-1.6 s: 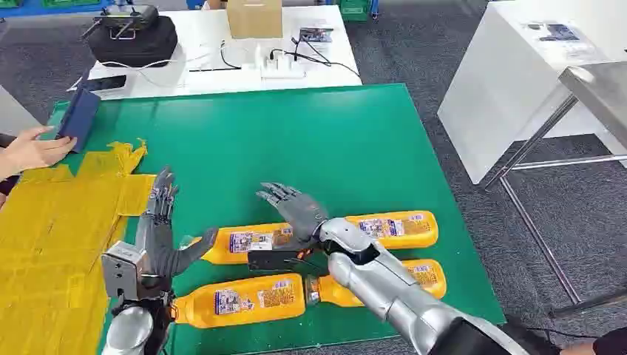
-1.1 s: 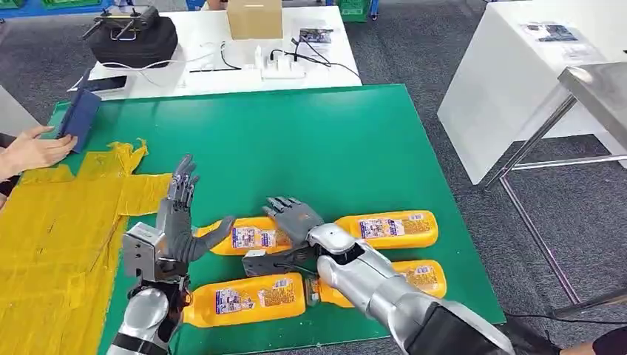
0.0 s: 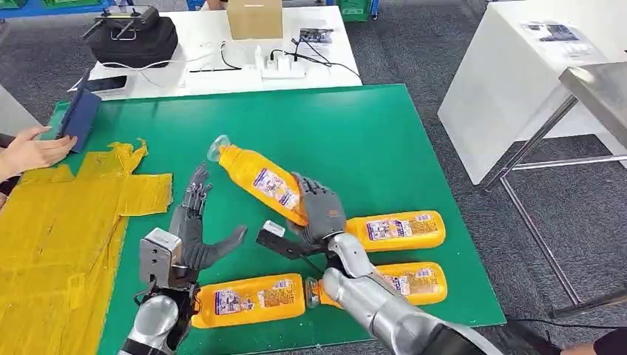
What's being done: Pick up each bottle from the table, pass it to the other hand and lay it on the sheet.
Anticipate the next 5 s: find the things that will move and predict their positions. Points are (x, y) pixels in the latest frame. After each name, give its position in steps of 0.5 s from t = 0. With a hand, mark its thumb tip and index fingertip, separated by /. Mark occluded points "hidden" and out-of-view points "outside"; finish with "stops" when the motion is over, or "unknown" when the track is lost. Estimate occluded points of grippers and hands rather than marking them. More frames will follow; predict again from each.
orange detergent bottle: (266, 185) (281, 187) (295, 189) (268, 209) (230, 223) (213, 211) (197, 198) (140, 198) (82, 208) (98, 223) (100, 228)
orange detergent bottle: (237, 301) (237, 301) (237, 301) (237, 301) (237, 301) (237, 301) (237, 301) (237, 301) (237, 300) (236, 296) (236, 281)
left robot hand: (245, 228)/(210, 185) (247, 235)/(215, 186) (248, 242)/(221, 186) (255, 248)/(235, 186) (255, 246)/(238, 183) (238, 231)/(217, 175) (220, 217)/(196, 166) (165, 214)/(151, 169) (109, 221)/(108, 178) (120, 233)/(117, 187) (155, 233)/(131, 182)
right robot hand: (287, 225)/(292, 177) (289, 233)/(307, 184) (290, 242)/(323, 191) (271, 262)/(300, 207) (249, 281)/(268, 219) (243, 286)/(261, 216) (238, 290)/(254, 214) (240, 305)/(243, 232) (251, 321)/(236, 256) (271, 321)/(253, 262) (267, 310)/(250, 259)

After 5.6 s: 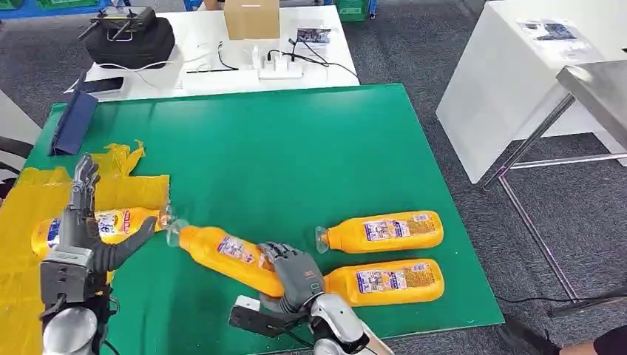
orange detergent bottle: (101, 229) (104, 228) (112, 196) (132, 78) stops
orange detergent bottle: (238, 260) (262, 214) (276, 193) (228, 227) (221, 229) (221, 227) (219, 228) (218, 221) (185, 198) (141, 193) (116, 213)
left robot hand: (154, 220)/(97, 177) (184, 251)/(151, 200) (220, 274)/(204, 216) (239, 259)/(227, 199) (237, 257)/(233, 198) (235, 254)/(230, 197) (233, 256)/(230, 200) (232, 249)/(225, 198) (208, 224)/(176, 183) (159, 217)/(131, 176) (126, 234)/(122, 190)
right robot hand: (261, 295)/(261, 248) (276, 265)/(293, 215) (286, 250)/(314, 200) (265, 275)/(269, 221) (265, 273)/(260, 222) (265, 273)/(261, 221) (264, 274)/(261, 221) (269, 270)/(275, 214) (285, 253)/(319, 195) (306, 238)/(361, 177) (331, 235)/(377, 172)
human hand: outside outside (105, 179)/(112, 207) (120, 90)/(150, 91) (110, 97)/(134, 96) (63, 143)/(72, 148) (59, 150)/(72, 151) stops

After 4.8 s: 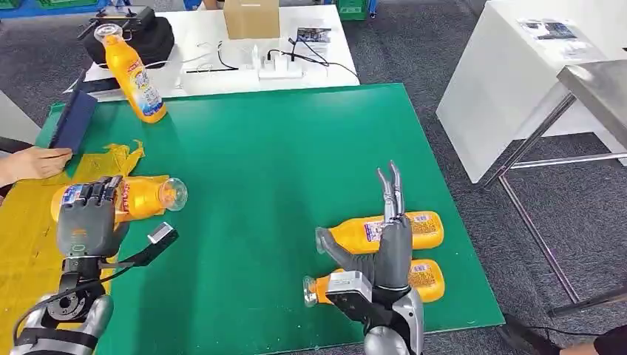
orange detergent bottle: (118, 200) (114, 233) (120, 229) (119, 231) (121, 192) (120, 110) (130, 97) stops
orange detergent bottle: (384, 231) (384, 231) (384, 231) (383, 228) (379, 216) (378, 210) (367, 175) (315, 186) (257, 218) (239, 228) (231, 232)
orange detergent bottle: (379, 283) (379, 283) (379, 283) (380, 290) (376, 285) (373, 284) (335, 289) stops
left robot hand: (125, 224)/(119, 177) (127, 249)/(126, 208) (160, 236)/(157, 185) (208, 232)/(185, 166) (235, 251)/(211, 172) (245, 267)/(226, 187) (251, 285)/(239, 222) (243, 266)/(235, 220) (245, 258)/(238, 203) (249, 257)/(245, 202) (253, 258)/(254, 206)
right robot hand: (319, 231)/(379, 170) (348, 239)/(374, 177) (375, 233)/(388, 177) (393, 243)/(398, 195) (397, 238)/(404, 197) (394, 233)/(403, 195) (381, 218)/(410, 175) (335, 236)/(365, 181) (280, 264)/(298, 208) (264, 272)/(277, 218) (256, 276)/(269, 223)
human hand: (59, 150)/(72, 151) (59, 149)/(72, 150) (61, 148)/(76, 149) (57, 159)/(74, 165) (79, 176)/(104, 202) (116, 133)/(145, 134) (123, 132)/(153, 134) (57, 151)/(73, 152) (58, 150)/(74, 151) (57, 148)/(74, 148) (56, 147)/(73, 145)

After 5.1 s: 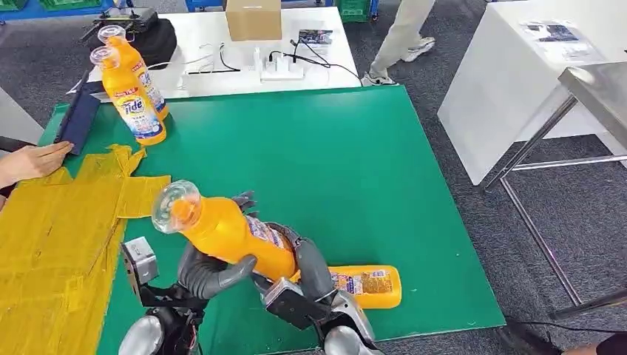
orange detergent bottle: (229, 232) (224, 233) (159, 196) (86, 201) (109, 214) (116, 212) (114, 212) (100, 190) (54, 74) (84, 68) (93, 73)
orange detergent bottle: (334, 287) (334, 287) (334, 287) (337, 282) (344, 269) (350, 259) (351, 225) (344, 193) (313, 196) (257, 224) (241, 240)
left robot hand: (254, 258)/(256, 207) (251, 257)/(258, 216) (178, 216)/(165, 172) (113, 216)/(113, 173) (140, 227)/(142, 185) (168, 225)/(171, 178) (203, 242)/(197, 188) (234, 258)/(220, 200) (245, 256)/(237, 205) (256, 254)/(254, 200) (259, 258)/(262, 211)
right robot hand: (255, 277)/(267, 225) (252, 278)/(265, 225) (276, 292)/(281, 222) (328, 297)/(321, 236) (354, 296)/(343, 242) (356, 287)/(347, 238) (351, 258)/(361, 210) (341, 231)/(369, 184) (315, 234)/(342, 186) (270, 262)/(282, 209) (257, 276)/(264, 221)
human hand: (56, 146)/(72, 144) (56, 146)/(72, 144) (55, 146)/(72, 144) (54, 145)/(71, 143) (55, 145)/(71, 143) (56, 146)/(73, 144) (68, 171)/(79, 185) (76, 174)/(84, 202) (62, 70)/(76, 82) (77, 61)/(95, 64) (76, 87)/(94, 89)

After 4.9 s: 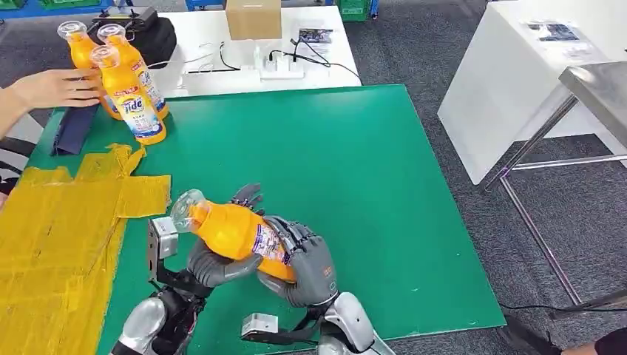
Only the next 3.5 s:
orange detergent bottle: (242, 237) (235, 252) (236, 252) (170, 231) (138, 221) (129, 218) (128, 220) (130, 223)
left robot hand: (261, 257)/(263, 208) (254, 264)/(262, 223) (255, 264)/(262, 225) (193, 249)/(192, 205) (168, 240)/(162, 195) (168, 235)/(159, 191) (178, 231)/(168, 182) (195, 225)/(166, 170)
right robot hand: (259, 274)/(265, 219) (253, 287)/(259, 229) (252, 287)/(262, 230) (268, 273)/(302, 207) (278, 261)/(315, 196) (283, 249)/(309, 193) (293, 248)/(318, 195) (307, 251)/(334, 200)
human hand: (80, 71)/(98, 73) (59, 155)/(76, 157) (55, 153)/(72, 155) (55, 153)/(72, 155) (55, 153)/(71, 155) (55, 152)/(71, 154) (54, 152)/(70, 155) (82, 194)/(84, 208)

